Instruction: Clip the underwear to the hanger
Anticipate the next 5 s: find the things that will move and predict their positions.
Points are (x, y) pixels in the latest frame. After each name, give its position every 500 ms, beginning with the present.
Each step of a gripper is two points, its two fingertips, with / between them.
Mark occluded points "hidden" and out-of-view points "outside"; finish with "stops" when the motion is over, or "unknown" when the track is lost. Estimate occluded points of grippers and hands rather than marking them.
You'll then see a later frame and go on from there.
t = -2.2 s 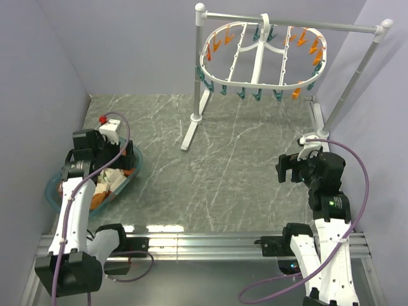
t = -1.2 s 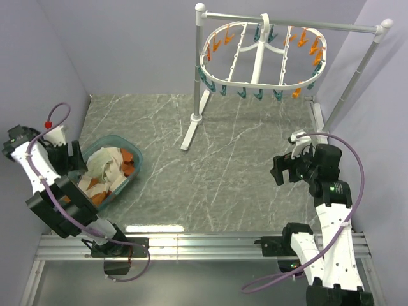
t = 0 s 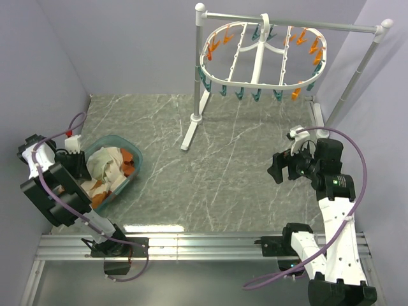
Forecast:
orange underwear with cream waistband: (87, 193) (85, 181) (122, 159) (152, 138) (157, 128) (147, 128) (146, 119) (150, 134) (160, 152) (195, 178) (217, 179)
robot's left gripper: (88, 178)/(91, 178) (74, 149)/(74, 149) (99, 109)/(99, 109) (144, 110)/(144, 110) (141, 95)/(141, 95) (136, 89)/(136, 89) (132, 83)/(132, 83) (134, 85)/(134, 85) (124, 126)/(124, 126) (169, 152)/(170, 152) (178, 136)/(192, 134)
robot's right gripper: (268, 170)/(287, 160) (267, 166)/(285, 154) (262, 158)/(278, 143) (251, 153)/(264, 136) (217, 158)/(228, 148) (172, 161)/(183, 150) (155, 145)/(167, 142) (154, 144)/(155, 144) (177, 169)/(177, 169) (222, 176)/(222, 176) (248, 163)/(249, 163)

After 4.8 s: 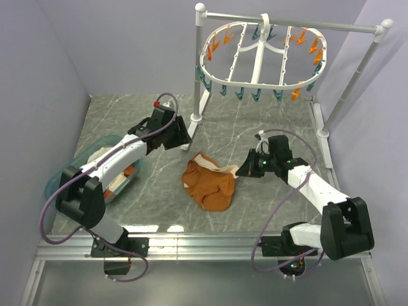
orange underwear with cream waistband: (210, 182) (225, 175) (225, 175) (224, 176) (222, 184) stops
robot's left gripper: (179, 144)/(191, 140) (188, 149)/(196, 153) (194, 156)/(194, 163) (177, 138)/(180, 145) (169, 137)/(175, 148) (169, 110)/(181, 130) (209, 109)/(220, 127) (232, 108)/(241, 118) (237, 96)/(246, 103) (239, 93)/(247, 100) (244, 97)/(247, 99)
robot's right gripper: (236, 173)/(236, 173) (248, 167)/(259, 168) (234, 175)/(241, 168) (216, 194)/(219, 185) (216, 205)/(216, 195) (231, 154)/(241, 138) (252, 128)/(266, 124) (252, 113)/(264, 110) (250, 102)/(261, 99) (247, 98)/(258, 96) (247, 97)/(257, 95)

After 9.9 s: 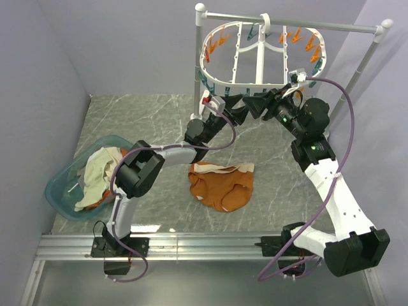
robot's left gripper: (243, 95)/(253, 103) (243, 94)/(252, 102) (237, 110)/(247, 119) (243, 95)/(254, 105) (245, 95)/(256, 104) (248, 89)/(256, 96) (249, 97)/(252, 99) (247, 91)/(250, 94) (247, 93)/(250, 96) stops

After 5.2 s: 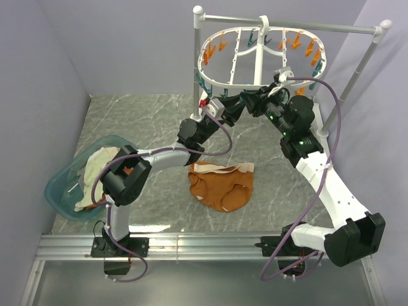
robot's left gripper: (245, 95)/(250, 99) (245, 95)/(250, 101) (244, 95)/(248, 99) (244, 95)/(247, 98) (244, 95)/(247, 98) (240, 99)/(248, 109) (205, 124)/(208, 140) (183, 156)/(184, 170) (196, 155)/(192, 167) (198, 161)/(194, 171) (201, 164)/(197, 171)

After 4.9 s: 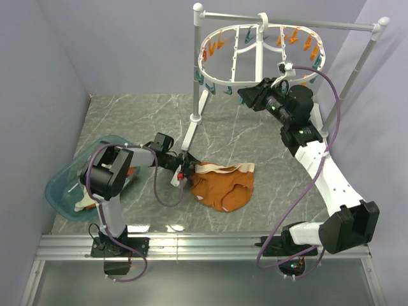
orange underwear with cream waistband: (222, 185) (224, 184) (224, 184) (224, 183) (224, 182) (220, 177) (214, 154) (221, 145) (228, 139) (223, 136) (233, 137)
robot's left gripper: (201, 163)/(197, 172) (202, 163)/(201, 164) (204, 160)/(201, 165) (206, 157)/(203, 162) (207, 159)/(206, 161) (210, 145)/(209, 146) (222, 124)/(222, 125) (225, 120)/(225, 120) (224, 112)/(225, 112) (230, 111)/(231, 111) (233, 111)/(234, 110)

